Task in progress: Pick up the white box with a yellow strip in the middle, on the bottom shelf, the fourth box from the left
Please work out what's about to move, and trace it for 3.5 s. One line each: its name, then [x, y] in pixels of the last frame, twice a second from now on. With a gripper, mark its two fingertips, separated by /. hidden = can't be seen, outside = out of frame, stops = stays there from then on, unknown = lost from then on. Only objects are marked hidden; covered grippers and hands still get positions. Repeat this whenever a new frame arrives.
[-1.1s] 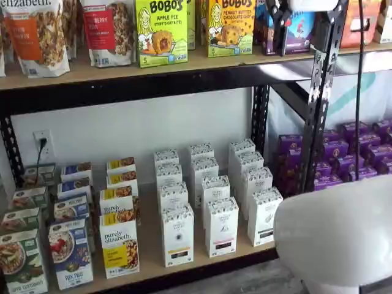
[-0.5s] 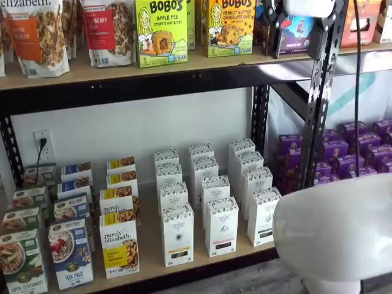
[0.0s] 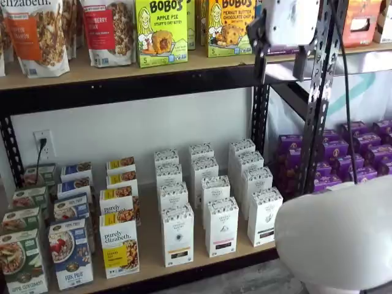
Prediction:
gripper: [260, 79]/[296, 77] [241, 115]/[274, 110] [220, 139]/[251, 135] [211, 159]/[240, 153] [201, 175]/[229, 169] [197, 192]/[223, 185] [196, 203]/[221, 197] [190, 206]/[214, 200]

